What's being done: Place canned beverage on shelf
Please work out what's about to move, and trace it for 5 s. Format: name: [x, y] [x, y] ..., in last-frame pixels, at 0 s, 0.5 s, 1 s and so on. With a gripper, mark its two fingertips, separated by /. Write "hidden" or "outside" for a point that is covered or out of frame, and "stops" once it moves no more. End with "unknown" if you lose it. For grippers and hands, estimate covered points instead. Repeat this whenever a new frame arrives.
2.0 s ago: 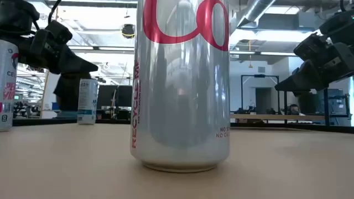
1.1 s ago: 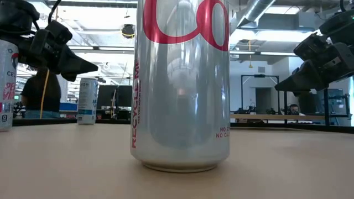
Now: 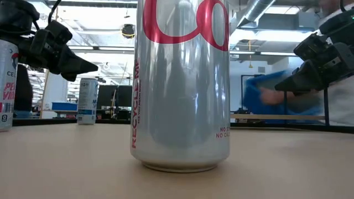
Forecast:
robot's left gripper: [96, 68]/[96, 68] [96, 68]/[96, 68] [97, 69]/[97, 69] [98, 73]/[98, 73] [100, 64]/[100, 64] [101, 55]/[101, 55] [100, 39]/[100, 39] stops
robot's right gripper: [277, 89]/[276, 90] [277, 89]/[276, 90] [277, 89]/[276, 89] [264, 42]/[263, 42] [251, 23]/[251, 24] [280, 27]/[280, 31] [345, 3]/outside [353, 4]/outside outside/[345, 29] outside/[349, 26] outside

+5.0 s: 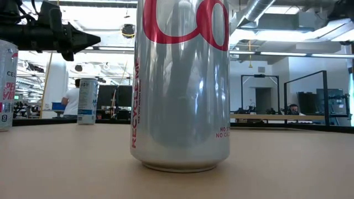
white and blue slim can: hidden hidden hidden hidden hidden hidden hidden hidden hidden [251, 65] [227, 77]
robot's right gripper: outside outside outside outside outside outside outside outside [323, 33]/[317, 41] [255, 47]/[253, 49] [227, 71]/[225, 72]

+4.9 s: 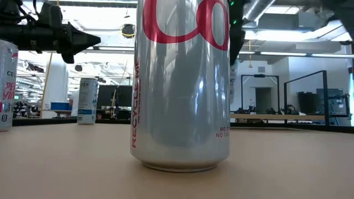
robot's left gripper: [101, 41]/[101, 41] [101, 41]/[101, 41] [101, 42]/[101, 42] [101, 42]/[101, 42] [101, 44]/[101, 44] [101, 45]/[101, 45] [101, 46]/[101, 46] [101, 52]/[101, 52] [101, 51]/[101, 51] [101, 52]/[101, 52] [101, 55]/[101, 55]
robot's right gripper: [232, 66]/[230, 67] [221, 76]/[219, 77] [222, 74]/[220, 76] [222, 74]/[220, 77] [221, 74]/[219, 76] [227, 60]/[225, 63] [244, 62]/[242, 66] [234, 92]/[234, 92] [229, 98]/[229, 98] [224, 96]/[224, 96] [218, 93]/[218, 93]

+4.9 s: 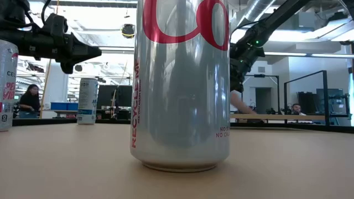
robot's left gripper: [101, 54]/[101, 54] [101, 55]/[101, 55] [101, 55]/[101, 55] [101, 55]/[101, 55] [101, 55]/[101, 55] [100, 45]/[100, 45] [88, 7]/[88, 7] [61, 25]/[61, 25] [22, 28]/[23, 27] [16, 33]/[23, 23] outside/[22, 31]
robot's right gripper: [220, 94]/[220, 94] [215, 92]/[215, 92] [216, 92]/[216, 92] [207, 88]/[207, 88] [206, 90]/[206, 90] [231, 73]/[231, 73] [237, 42]/[237, 42] [222, 51]/[222, 51] [229, 48]/[229, 49] [244, 60]/[244, 60] [242, 96]/[242, 96]

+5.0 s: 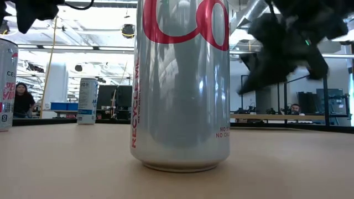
white and pink Celsius can: [2, 86] [3, 85] [4, 85] [4, 85] [6, 82] [10, 78] [19, 76] [106, 72] [120, 76] [131, 80] [131, 80]
robot's left gripper: outside/[22, 31] outside/[14, 45] outside/[24, 39] outside/[16, 45] outside/[4, 48] outside [27, 49]/[19, 35] [108, 45]/[98, 30] [133, 49]/[120, 34] [134, 52]/[119, 28] [143, 38]/[130, 9]
robot's right gripper: [242, 96]/[242, 96] [229, 78]/[228, 78] [233, 81]/[233, 81] stops

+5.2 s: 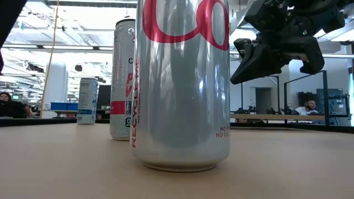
white and pink Celsius can: [131, 80] [131, 80] [131, 80] [131, 80] [131, 80] [131, 80] [132, 72] [136, 31] hidden [248, 6] [233, 67]
robot's left gripper: [151, 17]/outside outside [114, 26]/[111, 14] [108, 38]/[105, 25] [107, 38]/[105, 25] [107, 39]/[105, 25] stops
robot's right gripper: [233, 81]/[233, 81] [216, 42]/[215, 42] outside outside outside/[126, 9] [136, 24]/[129, 38] [134, 31]/[128, 44] outside/[134, 18] outside outside [229, 46]/[227, 51]

